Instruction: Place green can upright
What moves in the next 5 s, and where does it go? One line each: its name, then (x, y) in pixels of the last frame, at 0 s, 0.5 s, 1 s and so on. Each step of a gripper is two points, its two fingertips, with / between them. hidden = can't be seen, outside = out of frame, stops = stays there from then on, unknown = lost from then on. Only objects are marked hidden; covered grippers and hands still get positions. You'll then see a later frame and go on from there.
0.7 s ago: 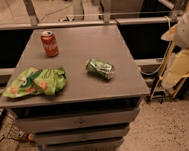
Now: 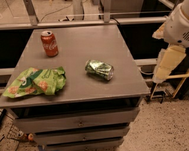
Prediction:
green can: (100, 70) (100, 70) (100, 70) (100, 70) (100, 70) (100, 70) (99, 69) (99, 66) (100, 59) (103, 54) (105, 53)
robot gripper: (157, 81)/(153, 36) (140, 77)/(139, 37) (124, 72)/(126, 38) (110, 71)/(113, 41) (101, 75)/(105, 47) (94, 80)/(98, 52) (92, 79)/(96, 57) (92, 73)/(97, 59) (94, 64)/(98, 51) (98, 59)/(102, 46) (100, 58)/(104, 45)

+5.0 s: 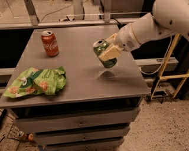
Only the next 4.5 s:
green can: (105, 53) (108, 54) (110, 54) (109, 57) (108, 60) (108, 61) (107, 62) (107, 64) stops
robot gripper: (100, 58)/(104, 45) (104, 57)/(108, 45) (106, 57)/(111, 45) (104, 60)/(110, 48) (104, 63)/(109, 51) (103, 64)/(109, 52) (102, 65)/(108, 53) (104, 73)/(111, 47) (111, 75)/(118, 45) (118, 76)/(123, 45)

